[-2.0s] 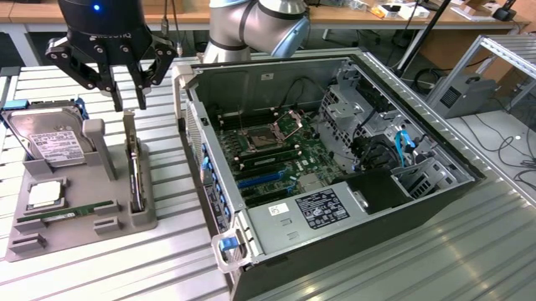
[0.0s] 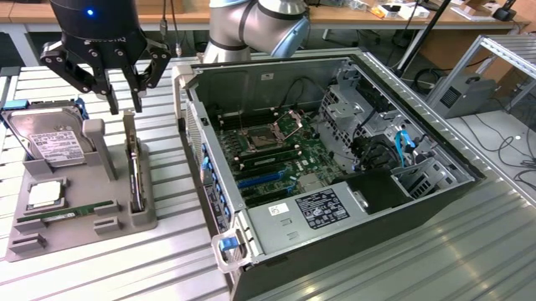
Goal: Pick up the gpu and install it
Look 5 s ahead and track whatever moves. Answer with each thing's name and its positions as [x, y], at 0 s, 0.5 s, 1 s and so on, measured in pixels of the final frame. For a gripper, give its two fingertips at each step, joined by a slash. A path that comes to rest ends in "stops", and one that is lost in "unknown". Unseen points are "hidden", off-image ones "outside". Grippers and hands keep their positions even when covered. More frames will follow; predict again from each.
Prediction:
gripper: [137, 107]/[117, 109] [136, 108]/[115, 110] [135, 109]/[114, 110] [134, 109]/[114, 111] [134, 109]/[113, 111] [133, 110]/[113, 112] [131, 111]/[110, 113] [129, 112]/[109, 114] [128, 113]/[107, 115] [126, 113]/[105, 115] [123, 114]/[102, 116]

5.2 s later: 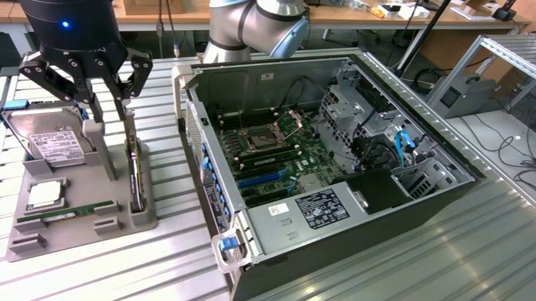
gripper: [122, 115]/[101, 117] [118, 116]/[97, 118] [115, 117]/[94, 119] [114, 117]/[93, 119] [111, 118]/[90, 120] [108, 119]/[86, 121] [106, 120]/[84, 122] [103, 121]/[81, 123] [102, 122]/[80, 124] stops

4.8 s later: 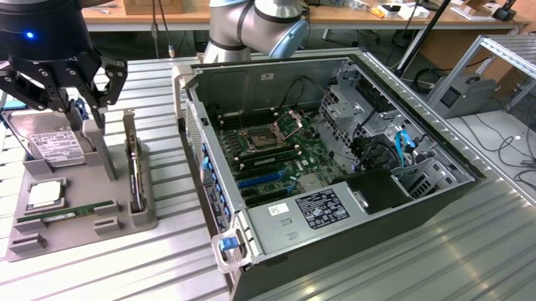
gripper: [100, 123]/[78, 125] [100, 124]/[78, 127] [100, 127]/[79, 129] [104, 130]/[83, 132] [108, 133]/[87, 135] [111, 137]/[91, 140] [114, 143]/[94, 145] [116, 148]/[97, 150] [123, 149]/[104, 151] [126, 151]/[108, 154] [133, 156]/[115, 159]

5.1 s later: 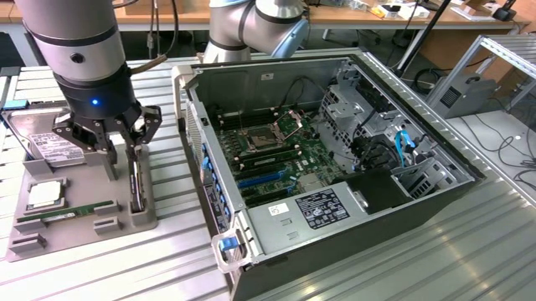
gripper: [133, 157]/[115, 159] [138, 162]/[120, 164] [141, 166]/[124, 169] [142, 168]/[125, 170] [142, 166]/[125, 169] [142, 167]/[126, 170] stops

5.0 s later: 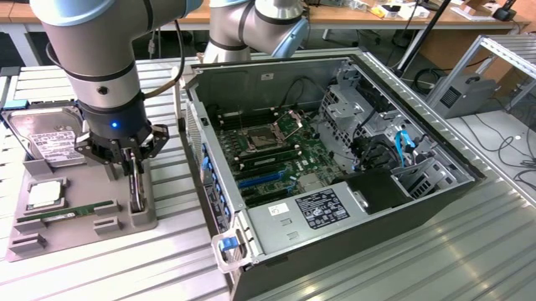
graphics card with metal bracket: [135, 167] [134, 167] [134, 166] [133, 165] [132, 163] [132, 162] [131, 160] [130, 158] [129, 156] [129, 154] [128, 152]
gripper: [140, 169]/[129, 171] [139, 168]/[129, 170] [139, 166]/[128, 167] [138, 164]/[127, 165] [137, 161]/[127, 163] [137, 159]/[126, 160] [136, 156]/[125, 158] [135, 153]/[124, 155] [135, 151]/[123, 153] [134, 148]/[122, 150] [133, 145]/[122, 147]

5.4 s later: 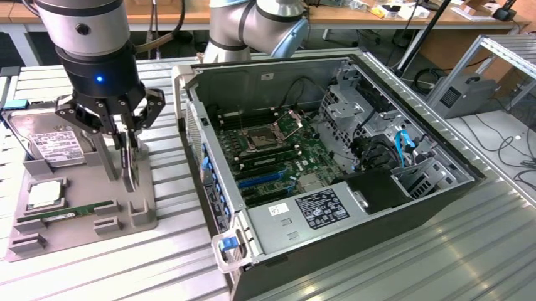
graphics card with metal bracket: [127, 150] [126, 148] [125, 146] [125, 144] [124, 142] [123, 139] [122, 136] [121, 133] [120, 130] [120, 127] [119, 124]
gripper: [133, 143]/[121, 144] [132, 140]/[120, 142] [131, 137]/[119, 139] [130, 135]/[118, 136] [129, 131]/[117, 132] [128, 128]/[116, 129] [128, 126]/[115, 127] [127, 122]/[114, 123] [126, 118]/[113, 119] [125, 114]/[111, 115] [124, 110]/[110, 111]

